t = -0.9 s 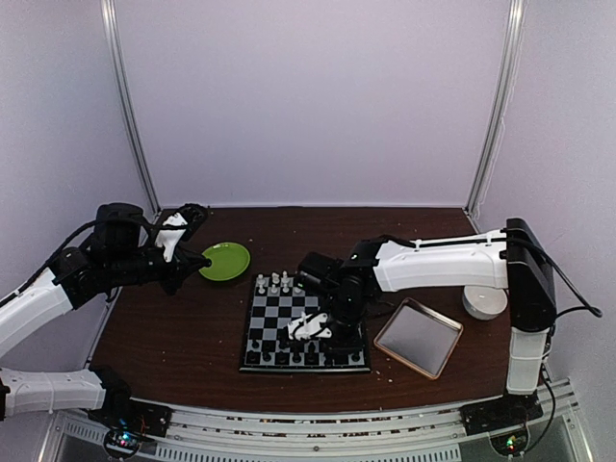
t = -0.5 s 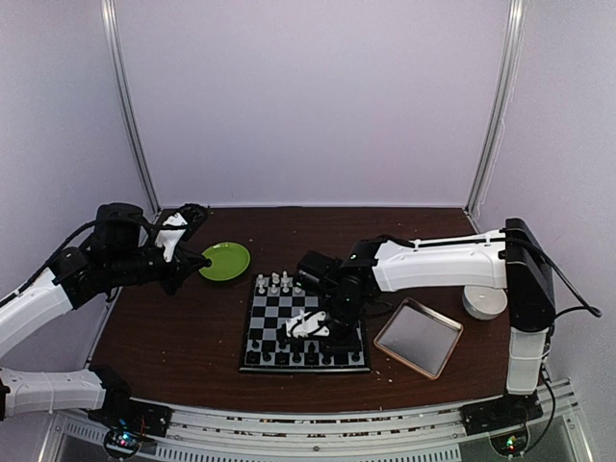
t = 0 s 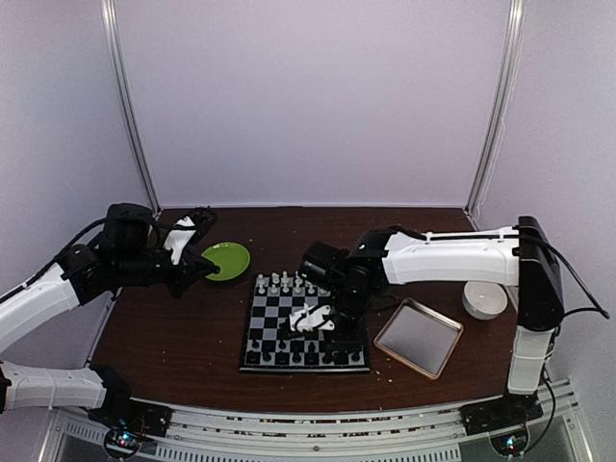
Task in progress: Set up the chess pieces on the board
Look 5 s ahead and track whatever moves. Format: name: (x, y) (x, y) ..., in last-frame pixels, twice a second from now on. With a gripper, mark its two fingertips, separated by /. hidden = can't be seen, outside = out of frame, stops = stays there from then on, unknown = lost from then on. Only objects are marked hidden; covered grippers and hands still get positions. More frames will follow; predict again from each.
robot's left gripper: (213, 267)/(214, 268) (279, 286)/(280, 287) (307, 316)/(308, 317) (316, 324)/(316, 325) (315, 313)/(321, 324) (230, 241)/(239, 250) (200, 229)/(212, 236) stops
robot's right gripper: (332, 358)/(329, 340) (382, 301)/(383, 281) (400, 296)/(402, 277) (398, 297)/(400, 278) (396, 299)/(398, 281) (352, 311)/(353, 295) (313, 327)/(315, 310) (314, 326)/(314, 321) (323, 316)/(323, 314) (346, 346)/(346, 344) (339, 357)/(338, 355)

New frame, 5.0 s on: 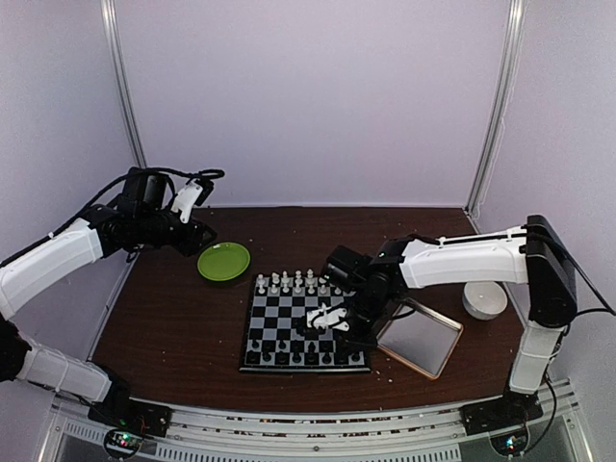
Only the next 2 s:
robot's left gripper: (205, 229)/(215, 236) (206, 230)/(216, 237) (206, 229)/(218, 237) (162, 201)/(197, 214) (139, 226)/(176, 237)
robot's right gripper: (339, 357)/(339, 354) (337, 359)/(337, 355) (345, 343)/(343, 328) (422, 206)/(451, 182) (466, 201)/(504, 197)

